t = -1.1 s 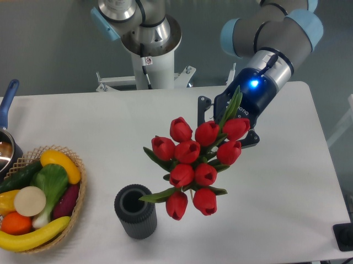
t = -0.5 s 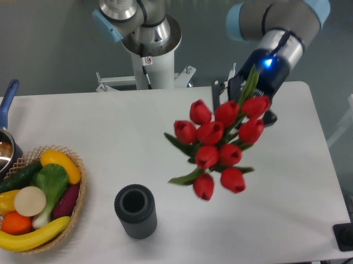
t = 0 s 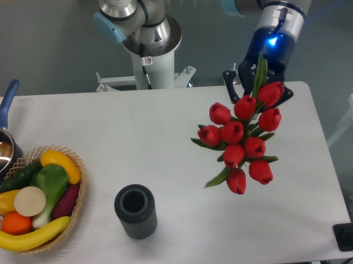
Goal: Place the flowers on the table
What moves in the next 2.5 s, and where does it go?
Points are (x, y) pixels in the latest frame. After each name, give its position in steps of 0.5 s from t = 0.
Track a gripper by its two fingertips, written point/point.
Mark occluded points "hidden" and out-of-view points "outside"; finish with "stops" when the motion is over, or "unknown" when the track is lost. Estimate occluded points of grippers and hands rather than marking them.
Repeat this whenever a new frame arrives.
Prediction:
red tulip bouquet: (243, 134) (243, 156) (224, 177) (217, 190) (211, 194) (204, 197)
gripper: (245, 132)/(239, 130) (251, 142)/(247, 141) (237, 159)/(233, 158) (232, 170)/(229, 169) (229, 180)/(220, 175) (260, 177)/(229, 165)

